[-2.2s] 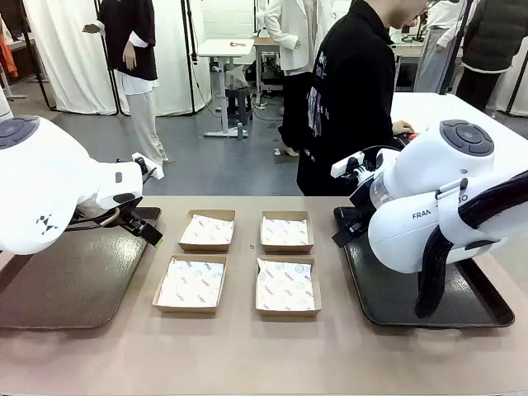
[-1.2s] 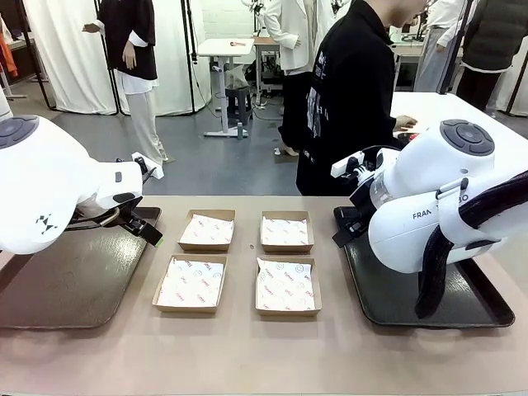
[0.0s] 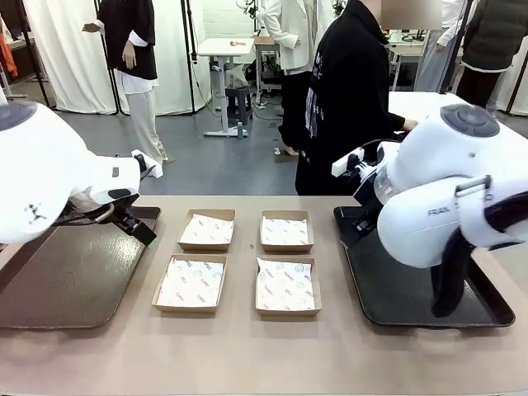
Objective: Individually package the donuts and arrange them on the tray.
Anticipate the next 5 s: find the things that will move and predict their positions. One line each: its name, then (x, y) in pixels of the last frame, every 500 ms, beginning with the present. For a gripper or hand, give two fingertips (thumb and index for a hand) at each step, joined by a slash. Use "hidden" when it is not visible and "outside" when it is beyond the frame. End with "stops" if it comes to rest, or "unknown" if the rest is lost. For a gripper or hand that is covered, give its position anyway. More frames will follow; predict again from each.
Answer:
small black serving tray: hidden hidden hidden (412, 136) (383, 144) (333, 150) (273, 153) (259, 161) (253, 166) (245, 170) (244, 170)
chocolate donut with golden sprinkles: hidden hidden hidden (423, 139) (380, 145) (319, 149) (253, 152) (237, 161) (228, 166) (219, 172) (219, 172)
dark donut with pink and white sprinkles: hidden hidden hidden (393, 132) (355, 135) (304, 136) (251, 138) (242, 143) (235, 145) (223, 151) (221, 151)
red glazed donut: hidden hidden hidden (396, 124) (376, 130) (337, 135) (287, 139) (282, 147) (279, 149) (269, 152) (267, 152)
yellow sprinkled donut: hidden hidden hidden (426, 128) (401, 138) (351, 148) (290, 153) (278, 165) (274, 169) (267, 172) (267, 172)
hand on the left: outside outside outside (403, 143)/(401, 150) (347, 143)/(344, 150) (285, 143)/(278, 149) (223, 143)/(215, 149) (208, 147)/(201, 153) (198, 149)/(190, 157) (184, 156)/(176, 165) (182, 158)/(175, 167)
hand on the right: (413, 130)/(422, 126) (409, 124)/(418, 122) (404, 117)/(414, 118) (404, 118)/(413, 119) (398, 129)/(407, 130) (363, 139)/(374, 142) (314, 147)/(326, 152) (309, 157)/(323, 165) (309, 159)/(324, 168) (301, 161)/(316, 168) (299, 160)/(314, 166)
robot's left gripper: (151, 243)/(125, 224) (106, 240)/(84, 213) (117, 237)/(94, 218) (99, 189)/(90, 208) (68, 178)/(60, 211) (28, 177)/(21, 212) stops
robot's right gripper: (372, 220)/(345, 241) (420, 207)/(393, 235) (411, 214)/(383, 235) (429, 215)/(412, 201) (451, 220)/(437, 194) (479, 220)/(470, 191) stops

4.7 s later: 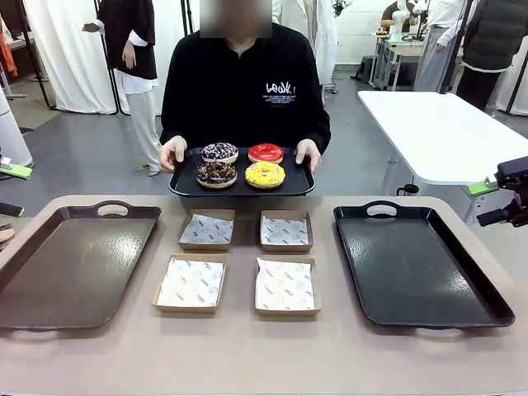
small black serving tray: (242, 172) (245, 168) (262, 159) (265, 156) (261, 153) stops
chocolate donut with golden sprinkles: (216, 175) (221, 170) (238, 161) (243, 158) (239, 153) (238, 151) stops
dark donut with pink and white sprinkles: (219, 153) (223, 150) (241, 143) (245, 139) (241, 138) stops
red glazed donut: (266, 154) (268, 150) (283, 144) (285, 141) (279, 139) stops
yellow sprinkled donut: (265, 175) (268, 170) (281, 161) (284, 158) (280, 154) stops
hand on the left: (180, 160)/(172, 169) (184, 157)/(177, 166) (205, 148)/(199, 157) (212, 146)/(205, 153) (209, 147)/(202, 152) stops
hand on the right: (298, 163)/(313, 170) (300, 158)/(315, 164) (314, 150)/(326, 158) (311, 149)/(325, 157) (307, 148)/(321, 155) stops
robot's left gripper: (30, 177)/(22, 213) (30, 177)/(22, 213) (30, 177)/(22, 213) (31, 177)/(23, 212) (88, 164)/(65, 190) (135, 241)/(98, 236) (164, 274)/(124, 265) (171, 273)/(131, 266) (170, 273)/(129, 266) (182, 293)/(141, 287) (180, 289)/(148, 285)

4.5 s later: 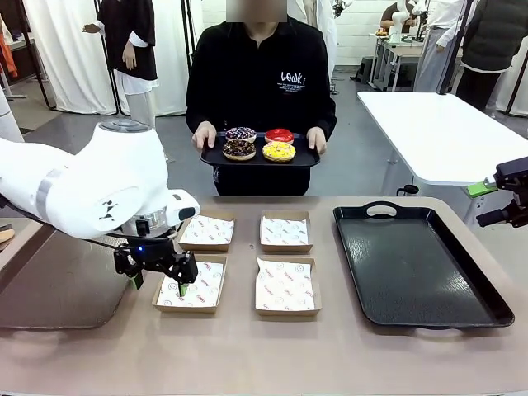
paper-lined cardboard box: (191, 284) (191, 284) (191, 284) (193, 283) (193, 282) (192, 245) (206, 200) (217, 174) stops
chocolate donut with golden sprinkles: (238, 149) (238, 149) (237, 149) (236, 148) (235, 147) (235, 145) (236, 141) (237, 143) (239, 144) (240, 136) (219, 175)
hand on the left: (210, 146)/(201, 150) (210, 146)/(201, 150) (210, 145)/(200, 150) (210, 145)/(199, 149) (209, 143)/(198, 147) (208, 139)/(197, 143) (214, 134)/(206, 141) (249, 130)/(248, 139) (254, 136)/(255, 147) (259, 130)/(255, 141) (242, 173)/(228, 186)
robot's left gripper: (182, 293)/(141, 287) (180, 289)/(148, 285) (181, 277)/(156, 277) (171, 280)/(165, 280) (169, 276)/(168, 276) (162, 230)/(162, 230) (184, 188)/(183, 188) (191, 167)/(190, 167) stops

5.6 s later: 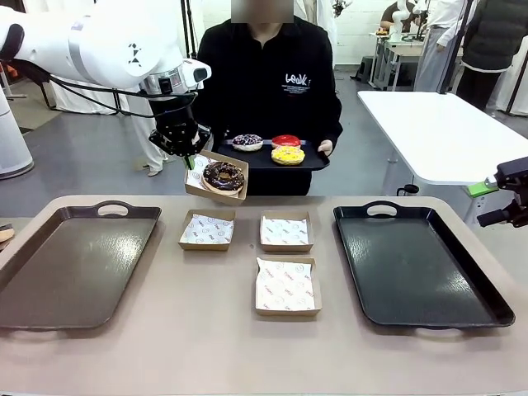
paper-lined cardboard box: (216, 178) (216, 178) (216, 178) (171, 182) (125, 185) (97, 199) (94, 202) (91, 211) (78, 242) (76, 260) (78, 263)
small black serving tray: (270, 155) (258, 158) (255, 164) (261, 159) (268, 154) stops
chocolate donut with golden sprinkles: (223, 178) (223, 178) (223, 178) (179, 182) (136, 186) (109, 201) (105, 204) (102, 212) (90, 243) (87, 261) (89, 264)
dark donut with pink and white sprinkles: (248, 143) (236, 145) (233, 151) (240, 146) (247, 140) (249, 138) stops
red glazed donut: (285, 143) (274, 146) (271, 151) (279, 146) (286, 141) stops
yellow sprinkled donut: (288, 155) (276, 158) (273, 164) (280, 159) (287, 154) stops
hand on the right: (318, 149)/(327, 154) (307, 153)/(315, 157) (304, 158)/(313, 163) (312, 153)/(319, 158) (319, 148)/(326, 154) (319, 146)/(328, 152) stops
robot's left gripper: (191, 167)/(191, 167) (191, 167)/(191, 167) (191, 167)/(191, 167) (156, 152)/(155, 152) (95, 168)/(95, 168) (64, 190)/(64, 190) (67, 189)/(67, 189) (63, 197)/(63, 197) (47, 232)/(47, 232) (49, 250)/(48, 250) (51, 252)/(50, 252)
robot's right gripper: (479, 221)/(469, 193) (479, 221)/(469, 193) (479, 220)/(469, 192) (447, 198)/(424, 182) (384, 223)/(349, 220) (362, 225)/(322, 227) (361, 226)/(322, 229) (362, 252)/(319, 251) (356, 292)/(312, 290) (344, 291)/(302, 288) (338, 289)/(297, 287)

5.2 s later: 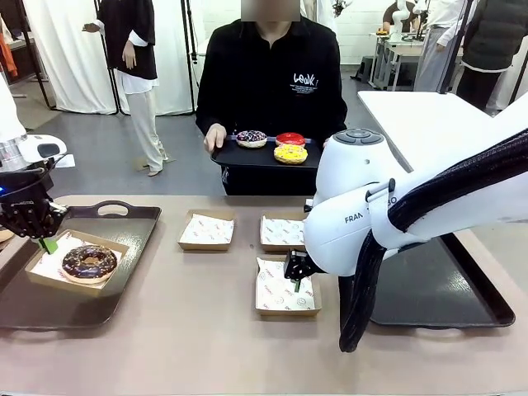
paper-lined cardboard box: (78, 262) (82, 262) (85, 270) (88, 277) (87, 283) stops
paper-lined cardboard box: (287, 286) (287, 286) (287, 286) (287, 286) (287, 286) (286, 286) (285, 285) (289, 269) (302, 209) (295, 178) (283, 174)
chocolate donut with golden sprinkles: (89, 264) (92, 263) (95, 271) (97, 278) (97, 283) stops
hand on the left: (219, 146)/(211, 152) (219, 147)/(211, 152) (220, 146)/(212, 151) (220, 145)/(212, 151) (220, 145)/(212, 151) (220, 144)/(212, 151) (219, 144)/(211, 150) (219, 142)/(210, 149) (219, 141)/(210, 148) (218, 139)/(209, 150) (240, 130)/(234, 142)
robot's left gripper: (51, 251)/(51, 251) (56, 248)/(55, 248) (58, 259)/(58, 259) (61, 266)/(60, 266) (73, 268)/(46, 267) (77, 269)/(39, 267) (76, 268)/(34, 267) (81, 246)/(49, 260) (3, 181)/outside outside outside
robot's right gripper: (339, 289)/(297, 287) (336, 290)/(294, 286) (335, 290)/(294, 284) (335, 293)/(294, 287) (315, 294)/(307, 293) (318, 294)/(306, 292) (312, 292)/(311, 292) (318, 275)/(317, 275) (340, 202)/(339, 202) (320, 181)/(320, 181) (308, 172)/(307, 172)

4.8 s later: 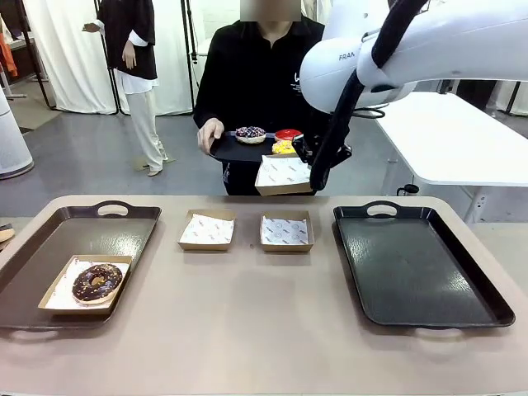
paper-lined cardboard box: (286, 174) (280, 174) (280, 175) (280, 177) (280, 177) (280, 177) (283, 177) (295, 175) (337, 183) (379, 219) (386, 245)
small black serving tray: (269, 149) (271, 154) (271, 154) (271, 155) (266, 157) (261, 159) (257, 161) (254, 163) (255, 162) (264, 159) (269, 159)
dark donut with pink and white sprinkles: (250, 134) (252, 138) (258, 141) (263, 144) (269, 154) (275, 164) (282, 172) (295, 171) (334, 179) (375, 218) (384, 245)
red glazed donut: (288, 137) (289, 139) (289, 139) (289, 139) (284, 142) (279, 145) (275, 147) (271, 150) (271, 148) (281, 145) (285, 145)
yellow sprinkled donut: (288, 149) (289, 153) (289, 154) (289, 154) (284, 156) (280, 158) (276, 160) (274, 163) (275, 163) (284, 160) (289, 160)
hand on the left: (217, 137)/(207, 153) (265, 125)/(263, 133) (272, 132)/(270, 141) (280, 139)/(277, 148) (254, 144)/(250, 151) (228, 149)/(222, 154) (207, 153)/(199, 157) (205, 156)/(194, 160) (205, 156)/(194, 160) (215, 153)/(203, 158) (220, 152)/(207, 158)
hand on the right: outside outside outside outside outside outside outside outside (304, 155)/(313, 160) (314, 152)/(323, 158) (319, 153)/(328, 158)
robot's left gripper: outside outside outside outside outside outside outside outside (9, 148)/outside (79, 148)/(55, 173) (130, 174)/(98, 185)
robot's right gripper: (313, 176)/(312, 176) (308, 175)/(308, 175) (307, 175)/(307, 175) (308, 175)/(307, 175) (308, 175)/(307, 175) (308, 175)/(307, 175) (308, 175)/(307, 175) (309, 174)/(308, 174) (364, 179)/(363, 179) (421, 218)/(420, 218) (419, 252)/(418, 252)

